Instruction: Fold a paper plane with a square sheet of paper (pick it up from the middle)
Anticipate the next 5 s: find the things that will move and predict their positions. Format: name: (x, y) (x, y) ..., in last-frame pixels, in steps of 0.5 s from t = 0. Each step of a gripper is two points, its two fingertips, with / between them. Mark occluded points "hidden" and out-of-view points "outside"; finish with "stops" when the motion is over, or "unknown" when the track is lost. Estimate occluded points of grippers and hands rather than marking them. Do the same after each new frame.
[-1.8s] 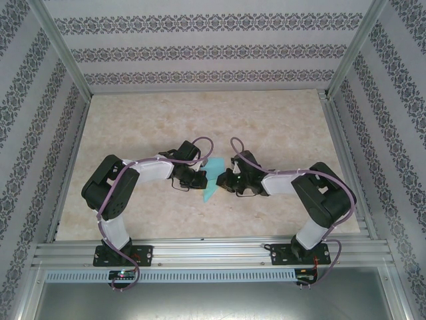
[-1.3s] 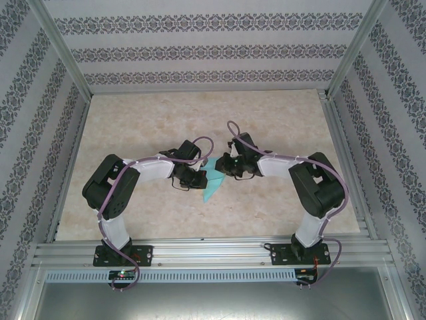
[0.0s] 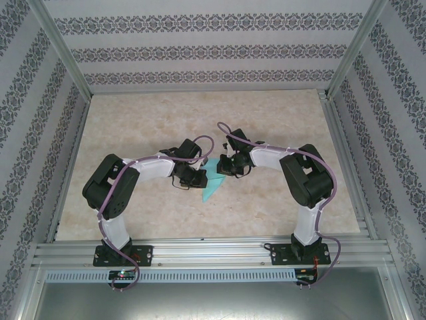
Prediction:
robot's left gripper: (204, 186)/(205, 186) (204, 185)/(205, 185) (204, 186)/(205, 186) (204, 186)/(205, 186) (204, 186)/(205, 186) (204, 186)/(205, 186) (204, 186)/(205, 187) (204, 186)/(205, 187) (204, 187)/(205, 187) (203, 186)/(206, 187) (202, 176)/(205, 176)
robot's right gripper: (219, 173)/(220, 173) (218, 172)/(219, 172) (218, 172)/(220, 172) (216, 175)/(216, 175) (214, 181)/(215, 181) (219, 176)/(220, 177) (222, 178)/(222, 179) (223, 178)/(223, 179) (219, 174)/(220, 174) (215, 182)/(215, 182) (215, 182)/(215, 182)

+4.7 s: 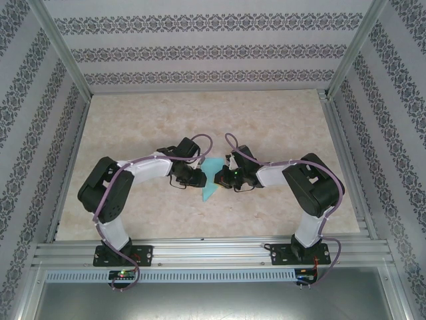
robot's left gripper: (197, 184)/(204, 185) (211, 182)/(213, 182) (210, 193)/(212, 193) (209, 194)/(210, 194) (206, 195)/(209, 195) (209, 197)/(211, 197) (204, 203)/(206, 203) (203, 200)/(204, 200) (205, 198)/(207, 197) (197, 202)/(199, 202) (206, 193)/(208, 193)

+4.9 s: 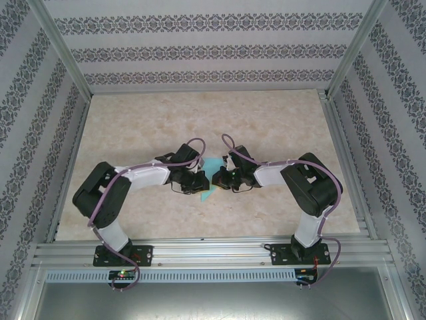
robot's left gripper: (207, 190)/(209, 189) (206, 193)/(207, 193) (206, 193)/(207, 193) (206, 193)/(206, 193) (203, 194)/(204, 194) (202, 185)/(204, 185) (199, 186)/(201, 186) (196, 185)/(205, 185) (200, 191)/(211, 194) (200, 190)/(207, 192) (197, 192)/(204, 195)
robot's right gripper: (212, 183)/(213, 184) (214, 179)/(215, 179) (210, 184)/(210, 184) (219, 177)/(220, 177) (226, 170)/(228, 171) (222, 176)/(227, 179) (214, 178)/(220, 181) (209, 172)/(212, 174) stops

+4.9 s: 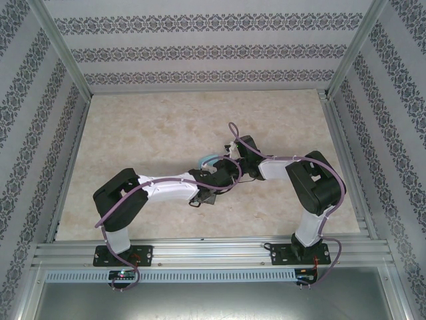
robot's right gripper: (211, 172)/(212, 173) (211, 172)/(212, 172) (211, 172)/(212, 172) (210, 171)/(212, 172) (220, 165)/(225, 169) (219, 176)/(222, 178) (209, 180)/(211, 180) (204, 175)/(206, 176) (200, 174)/(202, 175) stops

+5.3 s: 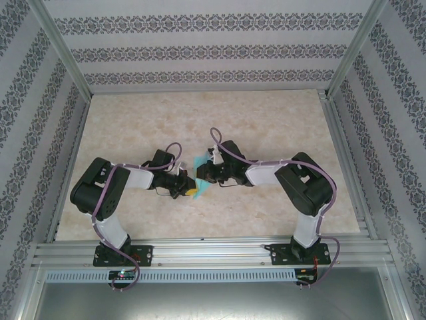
robot's left gripper: (198, 190)/(198, 190) (197, 190)/(198, 190) (197, 190)/(197, 190) (197, 190)/(197, 189) (197, 190)/(197, 189) (197, 190)/(197, 190) (196, 191)/(197, 190) (193, 191)/(194, 191) (185, 196)/(191, 193) stops

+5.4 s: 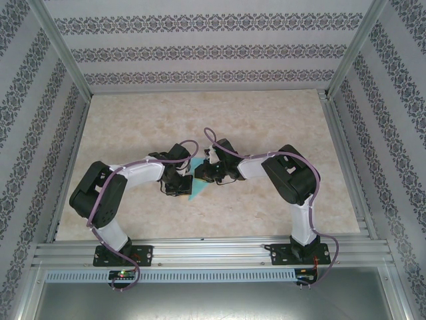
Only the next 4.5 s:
robot's left gripper: (189, 195)/(189, 195) (185, 196)/(190, 196) (186, 196)/(193, 195) (186, 196)/(190, 196) (186, 197)/(187, 197) (195, 187)/(197, 187) (196, 189)/(197, 189) (192, 192)/(194, 192) stops

